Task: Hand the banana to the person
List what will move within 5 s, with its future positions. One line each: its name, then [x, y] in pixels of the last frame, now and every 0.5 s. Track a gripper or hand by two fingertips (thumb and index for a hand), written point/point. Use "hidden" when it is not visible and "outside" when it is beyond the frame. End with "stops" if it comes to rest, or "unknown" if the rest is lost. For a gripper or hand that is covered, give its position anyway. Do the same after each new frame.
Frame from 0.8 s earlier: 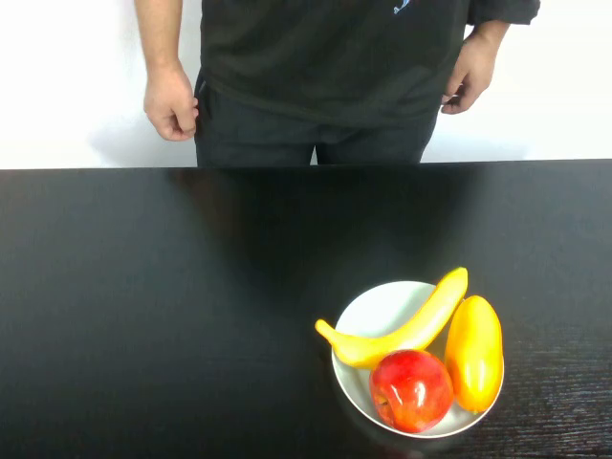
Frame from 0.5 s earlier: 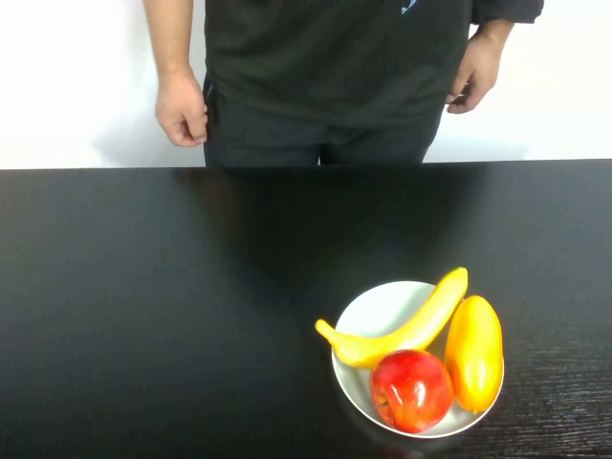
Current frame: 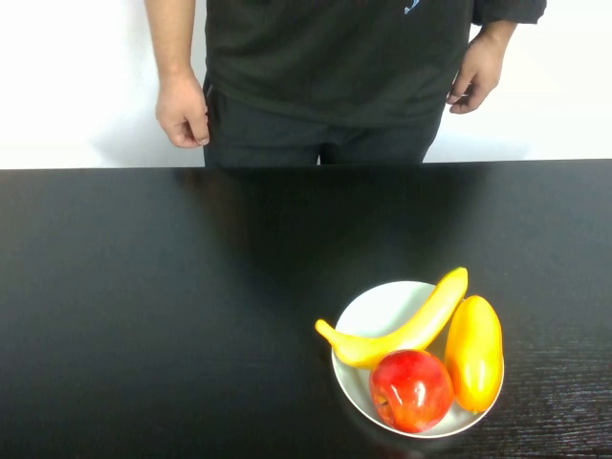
yellow banana: [399, 331] [399, 331] [399, 331] [399, 331] [399, 331] [399, 331] [399, 331] [399, 331] [401, 331] [408, 329] [436, 279]
yellow-orange mango: [474, 354] [474, 354] [474, 354] [474, 354] [474, 354] [474, 354] [474, 354] [474, 354] [477, 355] [486, 360] [488, 362]
white bowl: [418, 360] [418, 360] [418, 360] [418, 360] [418, 360] [418, 360] [418, 360] [418, 360] [419, 360] [428, 360] [430, 360]
human hand on the left: [204, 142]/[195, 146] [229, 142]/[200, 151] [227, 138]/[199, 150] [210, 142]/[199, 152] [201, 138]/[197, 148] [201, 138]/[195, 147] [200, 144]/[194, 151] stops
robot's right gripper: outside outside outside outside outside outside [545, 297]/[546, 297] [470, 326]/[472, 286] [442, 337]/[426, 296] [434, 343]/[413, 306] [427, 343]/[415, 322]

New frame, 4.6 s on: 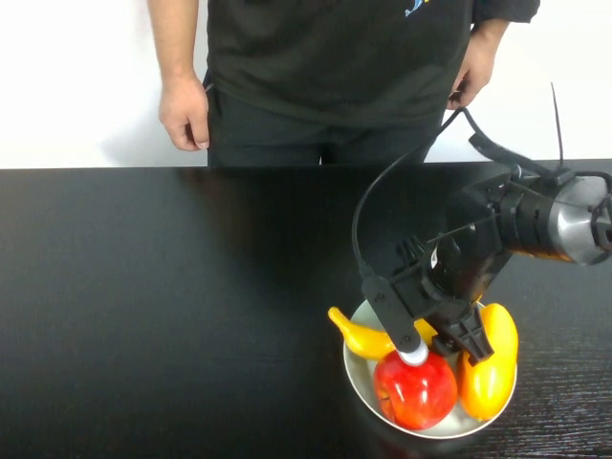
yellow banana: [410, 328] [442, 266] [473, 204] [492, 148] [452, 133] [396, 134] [344, 152] [329, 161] [310, 161] [303, 160] [291, 164]
human hand on the left: [204, 146]/[195, 150] [203, 146]/[194, 150] [201, 145]/[193, 149] [208, 154]/[208, 160] [260, 197]/[300, 212] [286, 218]/[349, 232] [271, 213]/[336, 216] [254, 216]/[320, 203] [234, 214]/[302, 180] [227, 212]/[294, 178] [215, 210]/[283, 190]
robot's right gripper: [433, 348]/[412, 311] [428, 345]/[416, 323] [440, 269]/[442, 243] [482, 184]/[491, 153] [483, 181]/[491, 149] [373, 170]/[372, 140] [350, 187]/[349, 155] [355, 128]/[367, 92] [462, 133]/[463, 131] [553, 205]/[553, 205] outside

